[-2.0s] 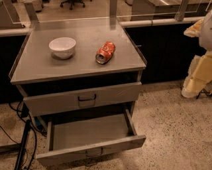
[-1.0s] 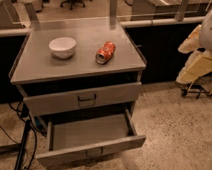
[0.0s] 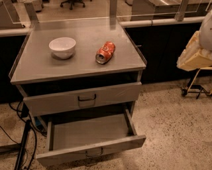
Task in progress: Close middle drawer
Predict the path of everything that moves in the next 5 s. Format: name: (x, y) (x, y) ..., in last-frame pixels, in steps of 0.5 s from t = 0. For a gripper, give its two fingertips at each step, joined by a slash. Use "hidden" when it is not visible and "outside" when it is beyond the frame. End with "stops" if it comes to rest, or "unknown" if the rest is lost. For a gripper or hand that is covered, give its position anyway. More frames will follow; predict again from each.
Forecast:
gripper: (178, 63)/(178, 66) (177, 66)/(177, 69) (170, 84)/(169, 87) (164, 100)/(163, 103) (162, 107)/(162, 110) (151, 126)/(151, 129) (142, 136)/(141, 139) (139, 141)/(139, 143) (138, 146)/(138, 148) (137, 151)/(137, 153) (135, 150)/(135, 153)

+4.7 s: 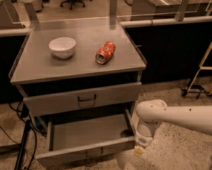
gray drawer with black handle: (91, 137) (91, 137) (91, 137) (91, 137) (91, 137) (91, 137) (91, 136) (90, 131) (90, 126) stops
gripper: (136, 153)/(136, 155) (134, 149)/(134, 152) (132, 148)/(132, 150) (131, 147)/(131, 150) (130, 147)/(130, 149) (130, 147)/(130, 149) (129, 143)/(129, 153) (128, 134)/(126, 159) (127, 133)/(126, 159) (128, 138)/(128, 157) (130, 147)/(130, 150)

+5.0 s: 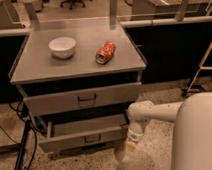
gray drawer with black handle: (90, 126) (90, 126) (90, 126) (90, 126) (90, 126) (90, 126) (90, 126) (89, 125) (88, 121) stops
gripper: (130, 147)/(130, 150) (130, 147)/(130, 150) (129, 147)/(129, 149) (128, 142)/(128, 145) (128, 139)/(128, 141) (128, 136)/(128, 138) (128, 133)/(128, 135) (127, 129)/(127, 138) (125, 119)/(123, 145) (126, 123)/(124, 143) (126, 126)/(126, 141)

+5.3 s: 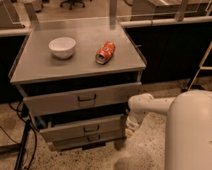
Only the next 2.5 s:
gripper: (127, 134)/(127, 136) (125, 130)/(125, 132) (123, 127)/(123, 129) (122, 126)/(122, 129) (122, 126)/(122, 129) (122, 123)/(121, 132)

